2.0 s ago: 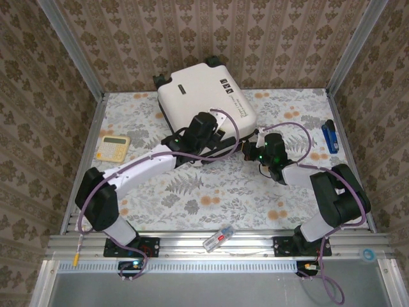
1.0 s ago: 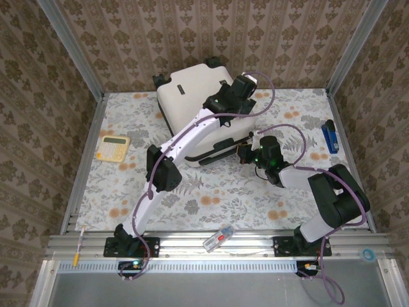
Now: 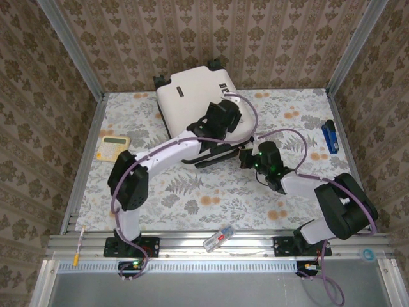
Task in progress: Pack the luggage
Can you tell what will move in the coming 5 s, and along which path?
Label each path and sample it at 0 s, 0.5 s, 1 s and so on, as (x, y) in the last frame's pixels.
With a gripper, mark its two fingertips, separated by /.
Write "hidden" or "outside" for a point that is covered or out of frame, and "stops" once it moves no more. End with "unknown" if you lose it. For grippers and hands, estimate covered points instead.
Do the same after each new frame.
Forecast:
white hard-shell suitcase: (204, 114) (201, 118) (199, 121) (199, 121) (199, 121) (199, 121) (198, 121) (197, 120) stops
robot's left gripper: (216, 108)/(232, 114) (204, 115)/(219, 120) (193, 117)/(211, 125) (228, 108)/(244, 118) (227, 110)/(240, 118) (226, 113)/(239, 120) (226, 113)/(239, 119) (226, 113)/(238, 119) (223, 113)/(236, 120) (218, 111)/(234, 121) (214, 113)/(230, 123)
robot's right gripper: (242, 150)/(242, 150) (237, 156)/(238, 156) (228, 164)/(228, 164) (227, 164)/(228, 163) (234, 162)/(234, 162) (241, 159)/(241, 159) (240, 159)/(240, 159) (241, 157)/(242, 157) (260, 141)/(261, 141) (232, 165)/(240, 162) (227, 165)/(232, 163)

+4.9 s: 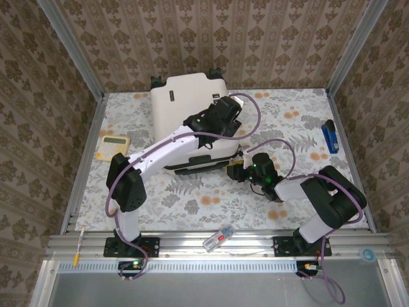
white hard-shell suitcase: (194, 121) (194, 121) (194, 121) (193, 120) (192, 117) (191, 117) (189, 116) stops
robot's left gripper: (216, 112)/(231, 122) (208, 114)/(225, 125) (206, 116)/(222, 126) (206, 116)/(222, 126) (216, 109)/(234, 120) (222, 109)/(235, 118) (216, 111)/(230, 119) (216, 111)/(230, 119) (216, 111)/(229, 119) stops
robot's right gripper: (227, 166)/(233, 163) (231, 159)/(231, 159) (232, 160)/(232, 160) (231, 159)/(231, 158) (228, 155)/(229, 155) (231, 154)/(231, 154) (238, 143)/(238, 143) (225, 161)/(229, 159) (219, 158)/(223, 157) (219, 156)/(219, 156) (225, 154)/(226, 154)

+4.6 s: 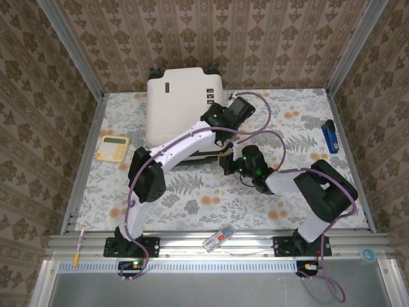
white hard-shell suitcase: (187, 115) (187, 115) (187, 114) (187, 113) (187, 113) (187, 113) (197, 114) (206, 115) (217, 121) (221, 125) (221, 125)
robot's left gripper: (214, 110)/(227, 119) (214, 111)/(226, 119) (215, 110)/(227, 117) (215, 108)/(227, 115) (200, 110)/(218, 120) (139, 119)/(160, 117) (147, 125)/(163, 120) (156, 122)/(170, 119) (183, 133)/(198, 133) (176, 126)/(196, 128) (127, 118)/(152, 115)
robot's right gripper: (219, 156)/(220, 156) (227, 153)/(227, 153) (230, 149)/(230, 149) (233, 142)/(233, 142) (239, 130)/(242, 130) (230, 114)/(238, 114) (216, 118)/(227, 119) (221, 119)/(231, 119) (249, 134)/(262, 136) (254, 128)/(269, 132) (282, 112)/(302, 121)

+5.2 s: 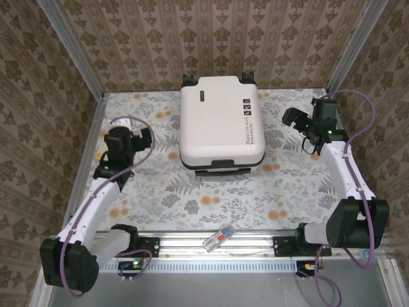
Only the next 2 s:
robot's left gripper: (118, 133)/(143, 129) (112, 150)/(136, 146) (120, 152)/(142, 151) (119, 145)/(142, 143) (119, 146)/(142, 144)
robot's right gripper: (289, 115)/(310, 125) (284, 125)/(305, 132) (284, 127)/(306, 130) (279, 143)/(300, 146) (271, 142)/(292, 141)

